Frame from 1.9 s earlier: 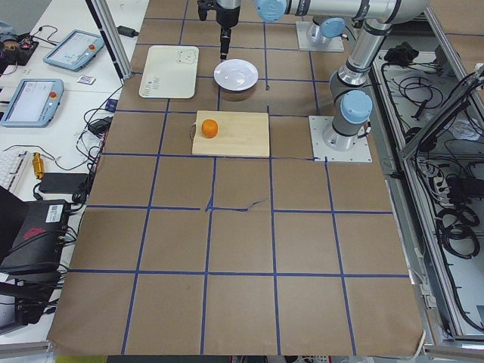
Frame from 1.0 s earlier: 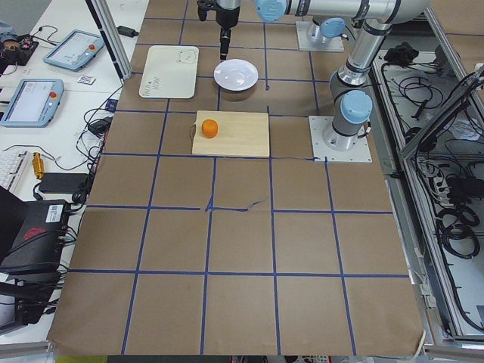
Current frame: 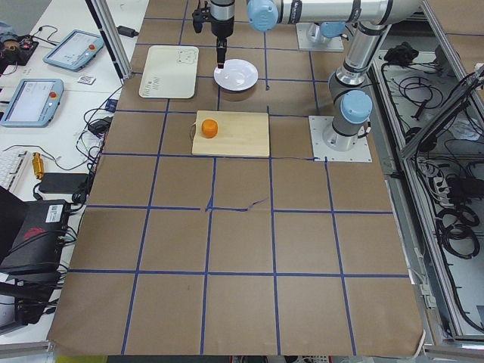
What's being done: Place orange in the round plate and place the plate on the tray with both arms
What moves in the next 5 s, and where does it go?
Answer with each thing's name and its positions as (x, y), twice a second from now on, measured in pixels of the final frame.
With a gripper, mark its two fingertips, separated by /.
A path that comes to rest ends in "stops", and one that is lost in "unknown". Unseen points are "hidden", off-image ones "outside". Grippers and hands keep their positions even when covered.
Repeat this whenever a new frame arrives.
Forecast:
orange: (209, 129) (209, 129) (209, 129) (209, 129) (217, 108) (226, 85) (233, 73) stops
robot's left gripper: (222, 68)/(222, 53) (211, 100)/(212, 85) (210, 131)/(211, 117) (211, 139)/(212, 125) (215, 126)/(216, 115) (229, 93)/(229, 82) (238, 80)/(235, 71) (237, 81)/(234, 68) (230, 63)/(228, 49) (231, 38)/(230, 22) (225, 40)/(228, 26)
robot's right gripper: outside outside outside outside outside outside outside outside outside (223, 7)/outside (223, 28)/(225, 21)

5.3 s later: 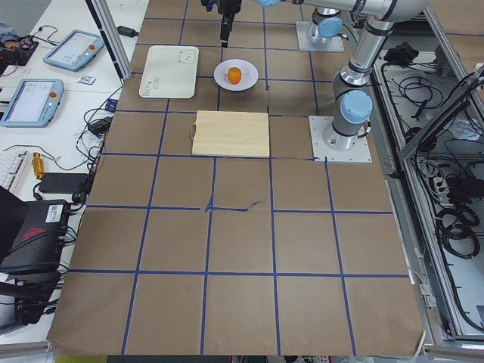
orange: (234, 76) (234, 76) (234, 76) (234, 76) (234, 76) (226, 71) (217, 66) (205, 63) (189, 65) (173, 67) (172, 70)
white round plate: (236, 75) (236, 75) (236, 75) (236, 75) (236, 75) (228, 70) (219, 65) (207, 63) (191, 64) (175, 66) (174, 68)
robot's left gripper: (225, 48)/(229, 34) (227, 52)/(228, 36) (227, 55)/(227, 40) (226, 55)/(225, 40) (224, 55)/(223, 40) stops
robot's right gripper: (226, 41)/(227, 36) (229, 58)/(230, 55) (232, 65)/(232, 62) (233, 71)/(232, 68) (233, 73)/(232, 71) (230, 72)/(230, 71) (221, 66)/(221, 66) (205, 57)/(205, 56) (181, 57)/(181, 57) (175, 63)/(175, 63) (175, 66)/(177, 65)

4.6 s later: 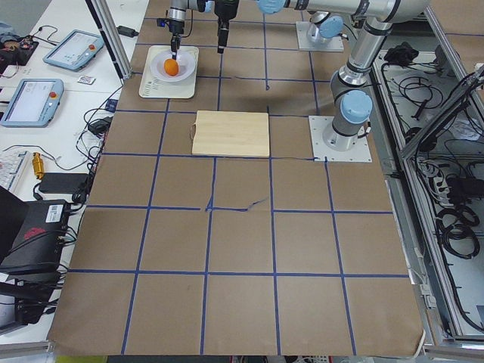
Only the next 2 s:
robot's right gripper: (175, 64)/(175, 64) (175, 65)/(177, 65) (175, 47)/(178, 44) (197, 17)/(200, 10) outside

